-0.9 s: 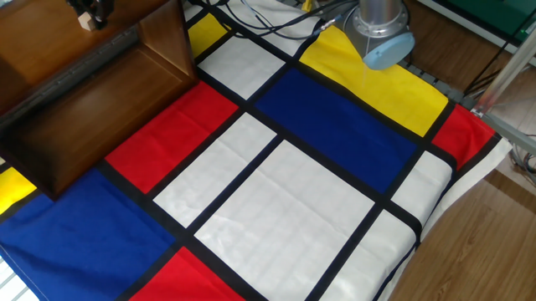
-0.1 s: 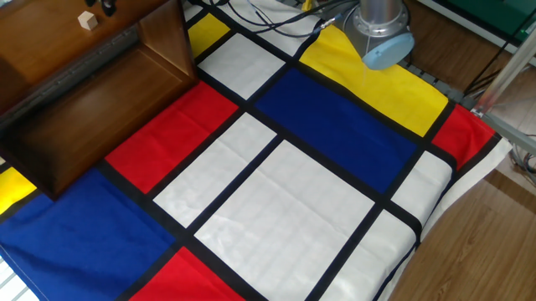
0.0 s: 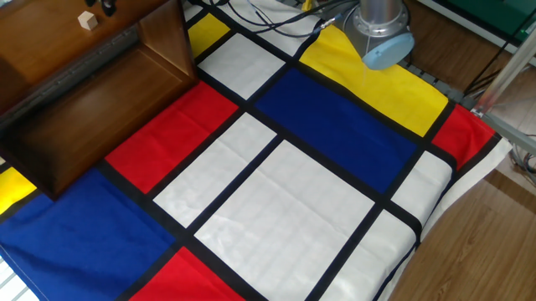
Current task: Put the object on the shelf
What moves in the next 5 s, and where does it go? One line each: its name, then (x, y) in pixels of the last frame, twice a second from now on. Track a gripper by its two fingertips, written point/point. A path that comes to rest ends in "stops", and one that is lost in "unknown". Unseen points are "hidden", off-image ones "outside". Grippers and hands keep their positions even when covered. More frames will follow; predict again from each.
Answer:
black robot gripper: (90, 4)/(110, 14) (106, 10)/(125, 21) (121, 15)/(140, 28) (136, 21)/(156, 34) (145, 33)/(165, 47) (155, 46)/(176, 61) (164, 56)/(185, 71) (170, 63)/(191, 78) (172, 66)/(193, 82) (171, 82)/(192, 99) (171, 101)/(192, 120)

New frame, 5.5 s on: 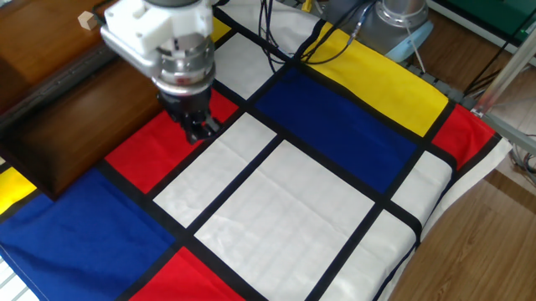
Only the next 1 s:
black robot gripper: (170, 120)/(192, 141) (170, 128)/(190, 149) (170, 132)/(189, 153)

